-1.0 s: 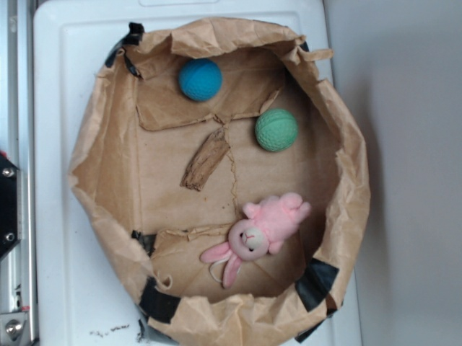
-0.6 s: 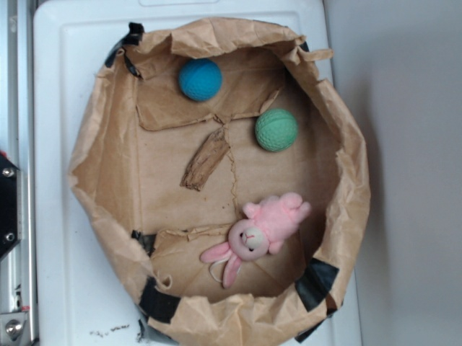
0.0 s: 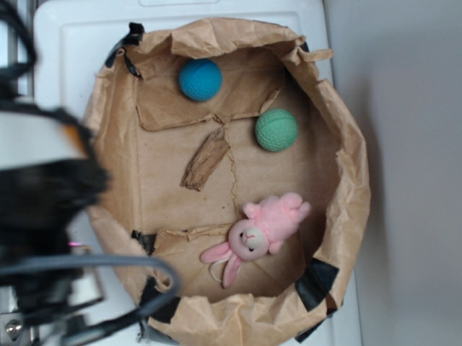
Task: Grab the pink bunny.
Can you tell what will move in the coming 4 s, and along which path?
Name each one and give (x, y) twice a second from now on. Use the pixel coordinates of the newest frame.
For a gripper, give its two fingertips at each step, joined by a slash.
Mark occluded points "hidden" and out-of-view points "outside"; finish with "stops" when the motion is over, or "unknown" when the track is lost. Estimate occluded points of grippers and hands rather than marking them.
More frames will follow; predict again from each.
pink plush bunny: (261, 231) (261, 231) (261, 231) (261, 231) (261, 231) (261, 231) (264, 230) (271, 228) (279, 226)
black robot gripper: (66, 173)/(64, 241) (163, 146)/(161, 217) (183, 141)/(182, 213) (226, 141)/(224, 211) (247, 156)/(247, 222) (263, 175)/(266, 235) (274, 189)/(279, 242) (278, 198)/(283, 239) (282, 206)/(287, 235)

